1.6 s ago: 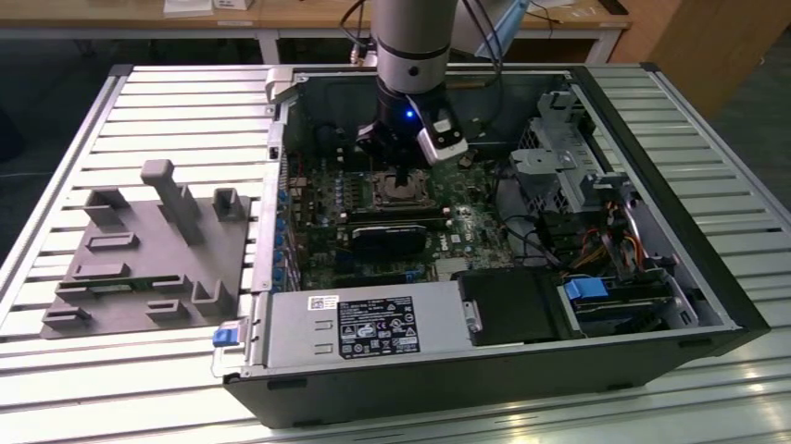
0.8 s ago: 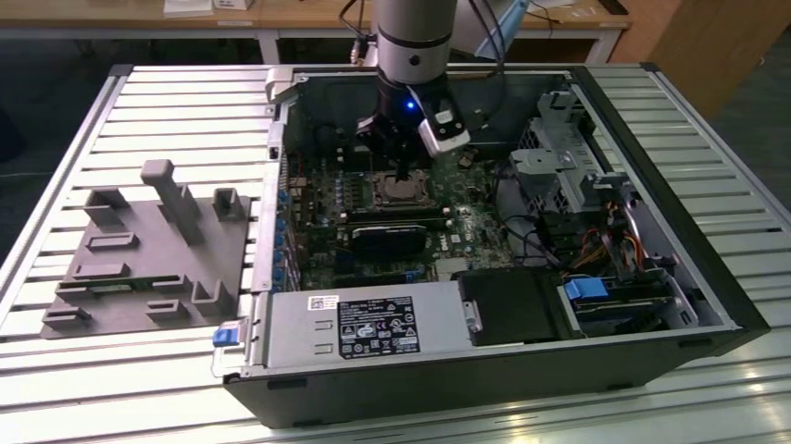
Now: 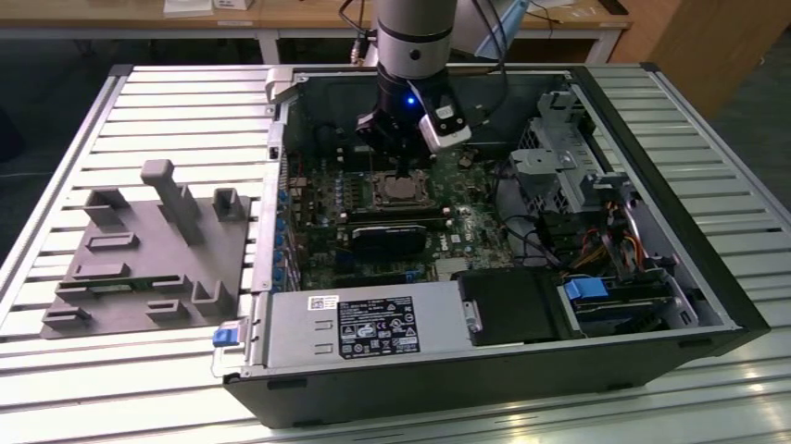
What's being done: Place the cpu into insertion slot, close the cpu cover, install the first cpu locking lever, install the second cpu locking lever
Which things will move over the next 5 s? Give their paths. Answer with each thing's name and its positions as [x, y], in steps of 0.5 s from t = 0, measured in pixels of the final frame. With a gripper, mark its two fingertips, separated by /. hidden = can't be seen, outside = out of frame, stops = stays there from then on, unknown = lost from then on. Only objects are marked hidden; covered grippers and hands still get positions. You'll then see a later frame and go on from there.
gripper: [405, 173]/[404, 173] [405, 173]/[404, 173] [405, 173]/[404, 173] [400, 173]/[400, 173] [392, 173]/[392, 173] [384, 174]/[383, 174] [377, 174]/[376, 174] [370, 174]/[369, 174] [368, 174]/[367, 174] [368, 170]/[367, 170] [368, 167]/[367, 167]

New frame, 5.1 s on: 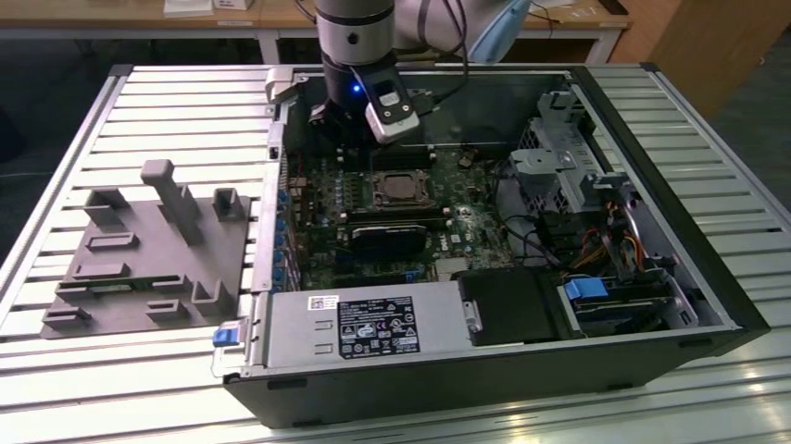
metal CPU locking lever: [371, 153] [371, 153] [371, 153] [371, 153] [371, 153] [371, 153] [372, 153] [375, 153] [382, 156] [393, 163] [393, 163]
gripper: [367, 166]/[367, 166] [367, 161]/[367, 161] [366, 154]/[365, 154] [363, 148]/[363, 148] [362, 140]/[361, 140] [362, 139]/[361, 139] [363, 140]/[363, 140] [368, 140]/[367, 140] [374, 141]/[374, 141] [383, 141]/[382, 141] [390, 141]/[389, 141]

